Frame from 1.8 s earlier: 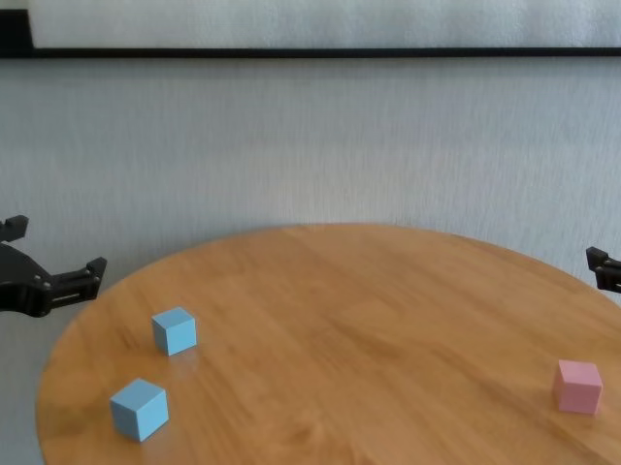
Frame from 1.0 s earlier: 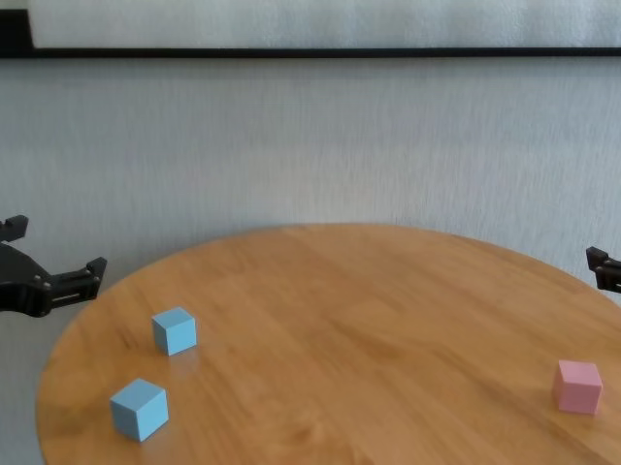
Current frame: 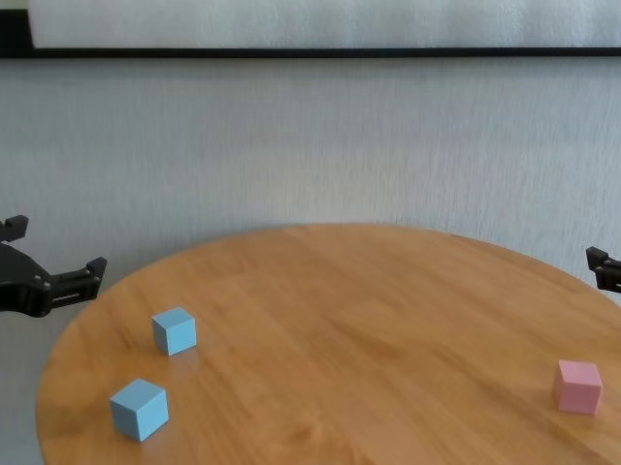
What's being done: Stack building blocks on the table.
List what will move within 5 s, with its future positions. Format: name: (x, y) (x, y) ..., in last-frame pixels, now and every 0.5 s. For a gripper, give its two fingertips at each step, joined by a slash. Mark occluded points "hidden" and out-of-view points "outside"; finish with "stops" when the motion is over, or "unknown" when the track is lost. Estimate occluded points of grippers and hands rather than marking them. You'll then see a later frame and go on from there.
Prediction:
robot's left gripper: (20, 214)/(92, 253) (20, 214)/(92, 253) (20, 214)/(92, 253) (22, 217)/(94, 257) (24, 247)/(97, 279) (46, 298)/(119, 323) (73, 334)/(142, 364) (81, 343)/(149, 372) (93, 348)/(160, 378) (100, 358)/(166, 391) (102, 363)/(167, 395)

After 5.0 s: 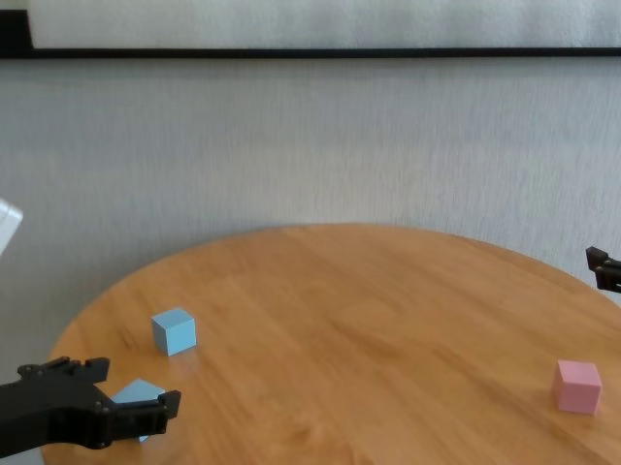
light blue cube: (139, 410) (139, 410) (139, 410) (139, 410) (139, 410) (139, 410) (139, 410) (135, 408) (127, 403) (131, 409) (138, 402)
robot's left gripper: (102, 363)/(167, 395) (101, 360)/(166, 391) (101, 360)/(164, 391) (101, 373)/(164, 404) (97, 387)/(158, 418) (95, 392)/(155, 423) (100, 393)/(153, 420) (105, 391)/(147, 413) (110, 380)/(139, 395) (115, 382)/(140, 395) (123, 375)/(147, 388)

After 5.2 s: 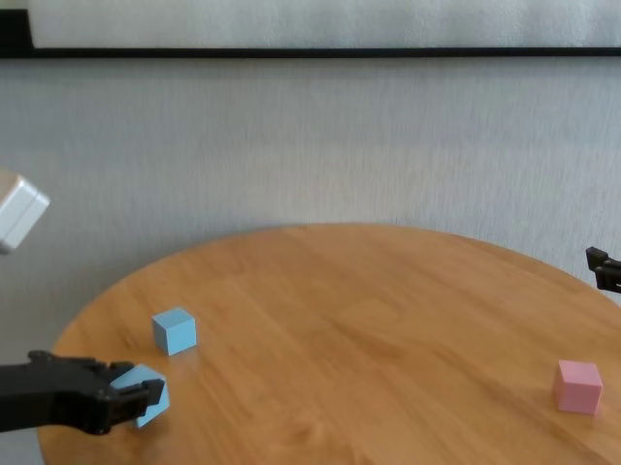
light blue cube: (141, 396) (188, 363) (269, 350) (306, 357) (321, 377) (327, 387) (333, 386) (339, 389) (343, 397) stops
robot's left gripper: (132, 364)/(155, 378) (186, 333)/(207, 350) (259, 319)/(278, 337) (299, 328)/(317, 348) (315, 348)/(333, 368) (320, 358)/(339, 377) (327, 356)/(345, 375) (330, 357)/(350, 377) (326, 345)/(357, 375) (290, 268)/(341, 299) (198, 182)/(263, 201)

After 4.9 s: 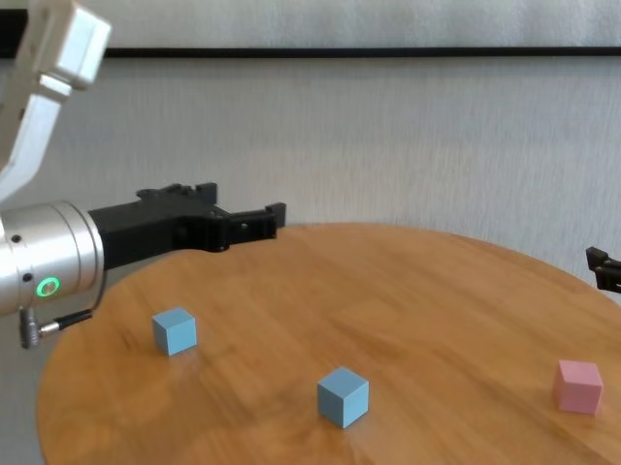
robot's left gripper: (218, 195)/(281, 216) (144, 155)/(215, 173) (129, 148)/(202, 166) (134, 151)/(206, 169) stops
robot's right gripper: (587, 254)/outside (587, 254)/outside (580, 256)/outside (559, 276)/outside (550, 319)/outside (559, 353)/outside (551, 364)/outside (539, 367)/outside (530, 371)/(616, 371) stops

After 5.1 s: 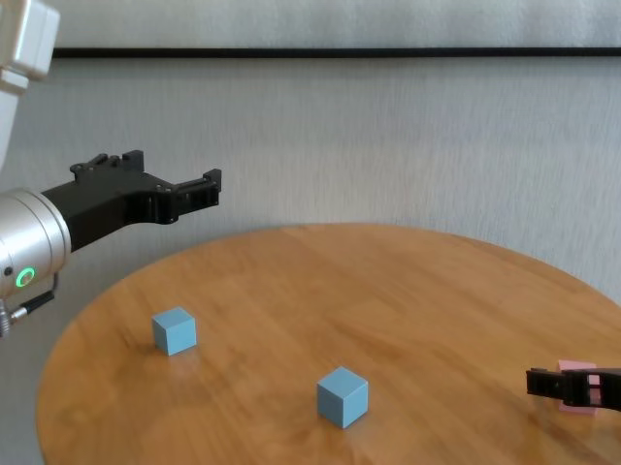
pink cube: (577, 387) (577, 387) (581, 386) (581, 386) (568, 378) (482, 357) (426, 343) (380, 362) (363, 360) (356, 362) (349, 365)
robot's right gripper: (529, 372)/(613, 373) (536, 372)/(605, 372) (549, 371)/(591, 372) (555, 371)/(586, 372) (533, 362)/(562, 361) (462, 336)/(487, 331) (401, 332)/(422, 323) (362, 355)/(382, 341) (337, 360)/(356, 343) (328, 361)/(347, 344) (327, 363)/(346, 346)

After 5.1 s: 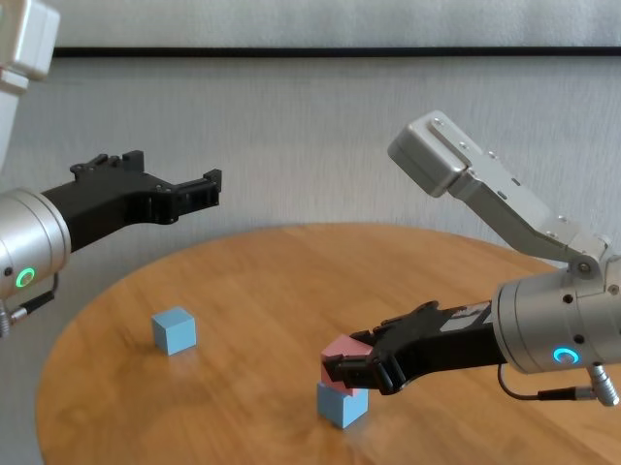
robot's left gripper: (136, 153)/(208, 171) (136, 153)/(208, 171) (136, 153)/(208, 171) (136, 153)/(208, 171) (136, 153)/(208, 171) (136, 153)/(208, 171) (136, 153)/(208, 171) (136, 153)/(208, 171) (136, 153)/(208, 171) (135, 155)/(206, 172) (108, 186)/(178, 200)
robot's right gripper: (327, 363)/(346, 347) (326, 365)/(345, 348) (326, 367)/(345, 351) (327, 369)/(346, 353) (322, 374)/(351, 350) (313, 365)/(360, 327) (326, 301)/(384, 261) (381, 214)/(450, 181) (420, 175)/(496, 145) stops

